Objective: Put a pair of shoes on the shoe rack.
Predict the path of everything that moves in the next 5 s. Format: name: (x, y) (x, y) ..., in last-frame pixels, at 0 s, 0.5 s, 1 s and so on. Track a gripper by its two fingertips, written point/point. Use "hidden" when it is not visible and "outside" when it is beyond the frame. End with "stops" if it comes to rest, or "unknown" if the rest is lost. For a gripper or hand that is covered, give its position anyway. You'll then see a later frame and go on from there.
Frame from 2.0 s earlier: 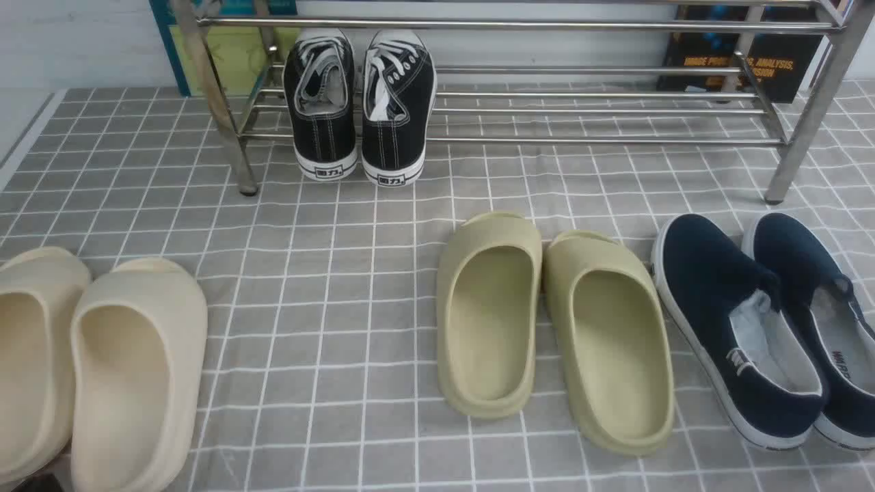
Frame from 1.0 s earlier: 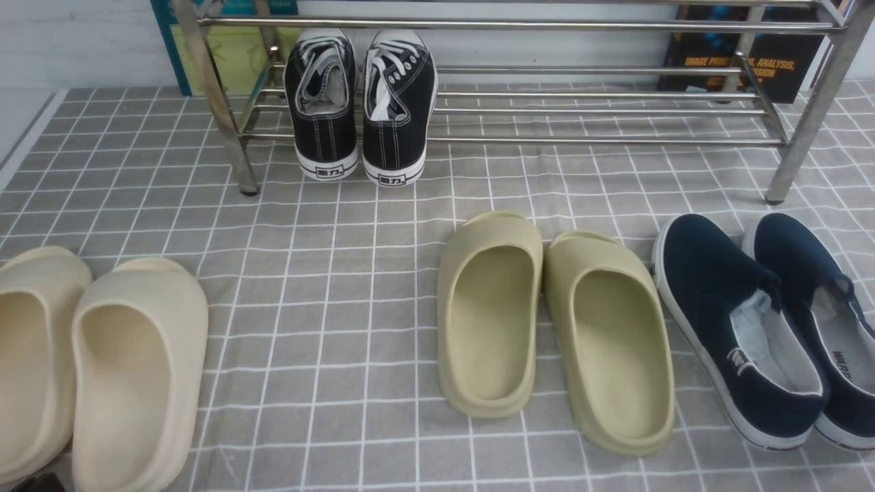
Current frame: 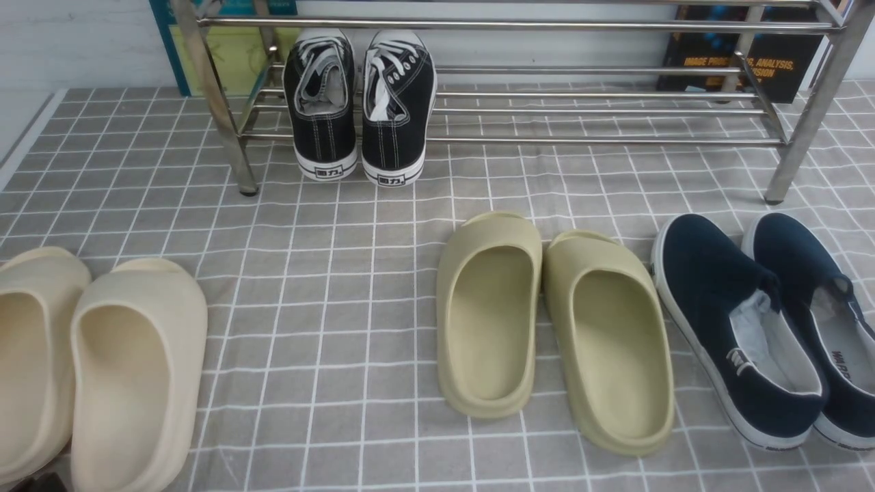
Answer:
navy slip-on shoe: (737, 329) (737, 329) (737, 329) (737, 329) (737, 329) (737, 329) (737, 329) (714, 228) (663, 164) (621, 121) (609, 104)
robot's right gripper: outside outside outside outside outside (773, 383)/(822, 363) (742, 409)/(772, 397) (726, 296)/(731, 294) (646, 205)/(650, 203) (610, 157)/(614, 155) (593, 136)/(617, 123)

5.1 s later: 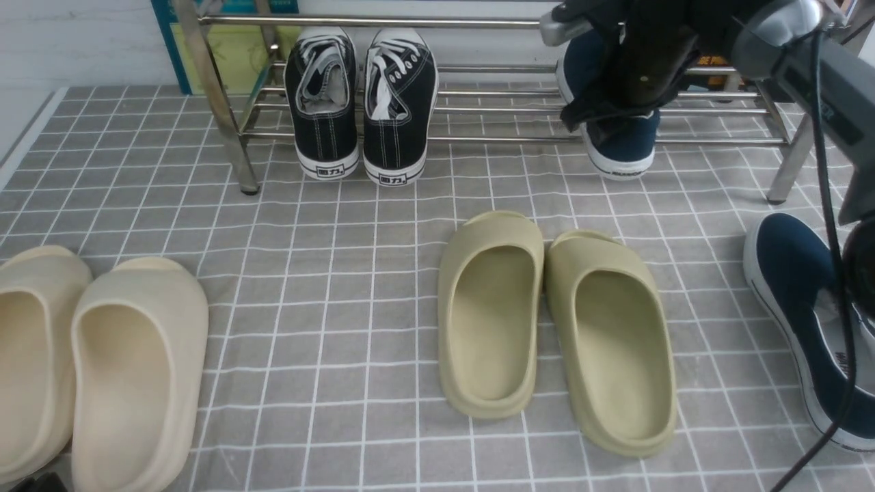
navy slip-on shoe: (822, 328) (822, 328) (822, 328) (822, 328) (822, 328) (822, 328) (822, 328) (826, 301) (789, 187) (729, 118) (693, 90)
robot's right gripper: (596, 137)/(626, 121) (621, 59)/(636, 53) (647, 166)/(647, 166) (639, 145)/(639, 145) (797, 132)/(799, 131) (838, 357)/(849, 354) (803, 372)/(858, 357) (835, 380)/(840, 379) (795, 242)/(799, 240) (731, 164)/(735, 162) (690, 131)/(694, 129)

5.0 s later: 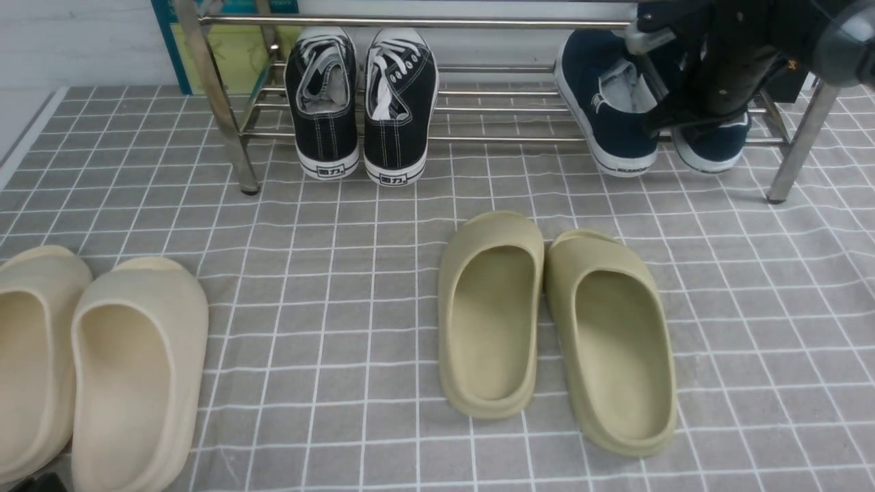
robot's right gripper: (690, 131)/(694, 129) (697, 123)/(731, 110) (871, 100)/(871, 100) outside outside outside outside outside stops

